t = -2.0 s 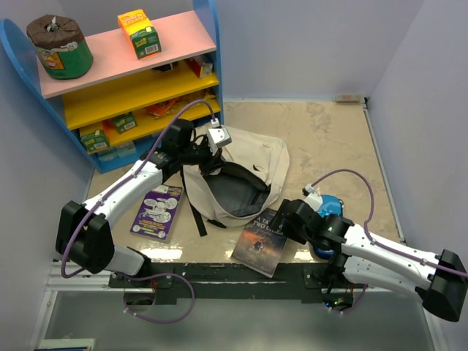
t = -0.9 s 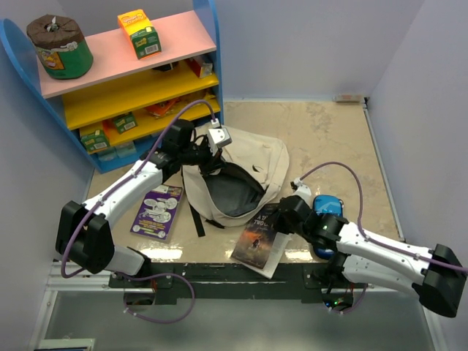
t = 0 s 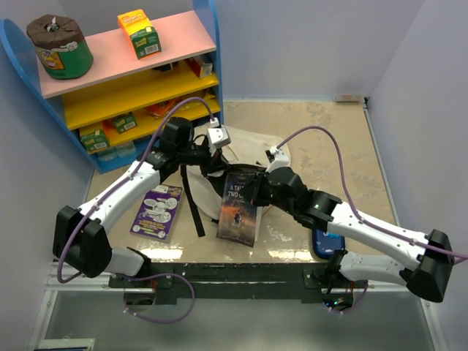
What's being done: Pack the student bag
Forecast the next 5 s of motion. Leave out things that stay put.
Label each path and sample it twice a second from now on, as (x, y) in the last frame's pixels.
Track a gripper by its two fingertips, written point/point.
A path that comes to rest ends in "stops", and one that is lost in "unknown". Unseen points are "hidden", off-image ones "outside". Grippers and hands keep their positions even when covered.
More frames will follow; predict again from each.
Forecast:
dark book A Tale of Two Cities: (241, 209) (242, 212) (244, 214) (247, 217) (241, 212) (243, 212) (245, 212) (247, 205) (247, 183) stops
robot's left gripper: (231, 166)/(231, 166) (228, 177)/(228, 177) (226, 184)/(226, 184) (227, 184)/(227, 184) (231, 184)/(231, 184) (231, 191)/(231, 191) (229, 187)/(229, 188) (225, 193)/(225, 193) stops
robot's right gripper: (242, 190)/(242, 190) (250, 193)/(250, 193) (251, 196)/(275, 200) (265, 220)/(278, 224) (260, 206)/(260, 206) (255, 206)/(255, 206) (243, 257)/(243, 257) (240, 231)/(240, 231) (232, 202)/(233, 201) (246, 195)/(246, 195) (247, 211)/(247, 211)

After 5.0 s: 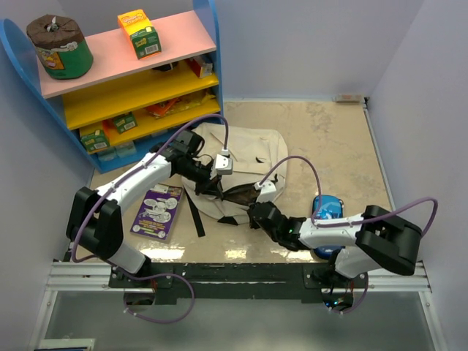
purple book: (157, 212) (157, 212) (157, 211) (157, 211) (157, 211) (158, 212) (160, 215) (163, 219) (192, 230) (211, 236) (252, 212)
robot's left gripper: (224, 195)/(224, 195) (224, 196)/(223, 196) (227, 185)/(227, 185) (235, 168)/(235, 168) (230, 165)/(230, 165) (228, 161)/(228, 161) (228, 160)/(228, 160) stops
robot's right gripper: (248, 211)/(248, 211) (233, 199)/(233, 199) (228, 190)/(241, 188) (191, 237)/(209, 222) (173, 217)/(193, 205) (161, 209)/(182, 199) (161, 204)/(180, 198) (173, 201)/(174, 201) (212, 218)/(213, 218) (223, 223)/(223, 223) (259, 195)/(259, 195)

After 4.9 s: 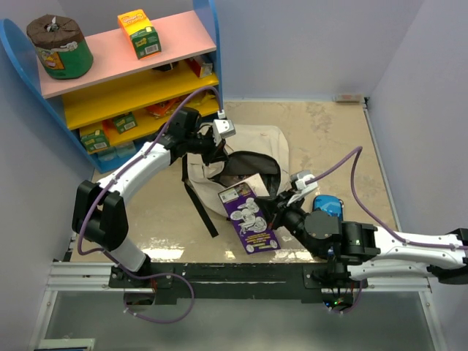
purple book: (249, 214) (272, 195) (270, 197) (261, 208) (249, 224) (251, 227) (248, 225) (239, 220) (236, 209) (227, 190) (231, 182)
robot's left gripper: (229, 158)/(229, 158) (229, 162)/(229, 162) (227, 170)/(227, 170) (229, 174)/(229, 174) (230, 176)/(230, 176) (229, 178)/(229, 178) (229, 178)/(229, 178) (228, 178)/(228, 178) (226, 186)/(226, 186) (223, 196)/(223, 196) (226, 194)/(226, 194)
robot's right gripper: (256, 198)/(256, 198) (282, 176)/(282, 176) (268, 176)/(268, 176) (274, 193)/(274, 193) (262, 209)/(263, 209) (260, 208)/(277, 214) (256, 237)/(276, 237) (253, 235)/(254, 235) (249, 222)/(249, 222) (235, 195)/(235, 195) (248, 174)/(249, 175)

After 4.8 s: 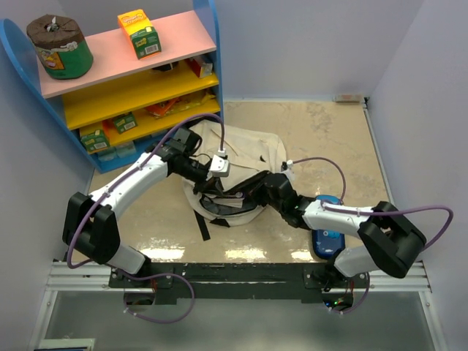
beige backpack: (235, 171) (236, 172) (237, 171) (240, 167) (241, 166) (242, 167) (245, 167) (247, 166) stops
purple book: (229, 183) (234, 180) (242, 176) (251, 175) (253, 174) (252, 175) (257, 172) (262, 170) (267, 168) stops
green book: hidden hidden (208, 165) (208, 165) (208, 165) (210, 165) hidden hidden (221, 176) (219, 206) (219, 218)
robot's left gripper: (225, 195)/(225, 195) (229, 189)/(229, 189) (237, 140)/(237, 140) (247, 123)/(247, 123) (247, 122)/(247, 122) (245, 125)/(245, 125) (245, 127)/(245, 127) (246, 128)/(246, 128) (245, 131)/(245, 131) (244, 135)/(244, 135) (244, 136)/(244, 136)
robot's right gripper: (243, 186)/(243, 187) (245, 178)/(254, 182) (267, 185)/(274, 186) (205, 236)/(223, 221) (182, 198)/(201, 182) (179, 176)/(196, 165) (190, 177)/(206, 169) (203, 182)/(214, 177) (211, 190)/(211, 190) (218, 223)/(218, 223) (213, 244)/(231, 232)

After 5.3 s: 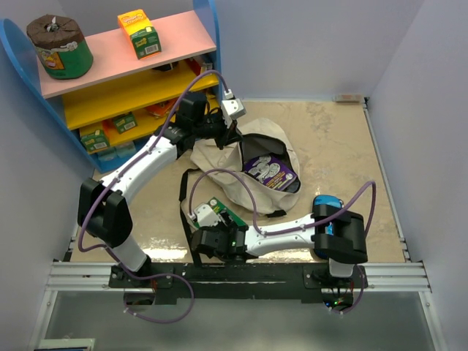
purple book: (268, 169) (268, 169) (268, 170) (268, 172) hidden hidden hidden (266, 174) (264, 175) stops
green book: (220, 227) (221, 222) (221, 222) (224, 223) (248, 205) (263, 191) (263, 187) (263, 184) (262, 185) (263, 185) (258, 181)
robot's left gripper: (243, 137)/(243, 137) (243, 137)/(243, 137) (242, 139)/(242, 139) (239, 142)/(239, 142) (229, 150)/(229, 151) (222, 154)/(222, 154) (223, 157)/(223, 157) (224, 158)/(224, 158) (226, 157)/(226, 157) (228, 155)/(228, 155) (234, 163)/(234, 163)
robot's right gripper: (209, 240)/(227, 225) (210, 233)/(221, 224) (209, 229)/(209, 229) (221, 218)/(221, 218) (255, 186)/(255, 186) (275, 166)/(275, 166) (261, 176)/(261, 176) (244, 185)/(251, 182) (264, 190)/(269, 190) (275, 211)/(275, 211) (271, 193)/(271, 193)

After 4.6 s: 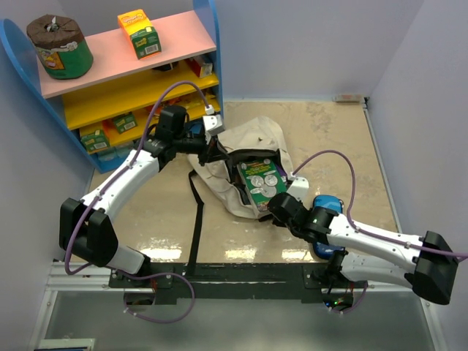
green book: (263, 185) (256, 179) (252, 176) (252, 179) stops
blue pencil case: (328, 227) (328, 227) (328, 227) (328, 227) (328, 227) (328, 227) (328, 227) (307, 213) (298, 208) stops
robot's left gripper: (230, 155)/(230, 155) (234, 166)/(234, 166) (233, 163)/(233, 163) (238, 177)/(238, 177) (234, 187)/(234, 187) (234, 185)/(234, 185) (234, 183)/(234, 183) (235, 181)/(235, 181) stops
robot's right gripper: (276, 212)/(276, 212) (266, 189)/(266, 189) (273, 181)/(283, 185) (289, 186)/(307, 195) (312, 189)/(332, 203) (308, 198)/(331, 208) (312, 204)/(328, 209) (294, 186)/(304, 189) (282, 155)/(296, 161) (286, 186)/(309, 194) (273, 213)/(299, 214)

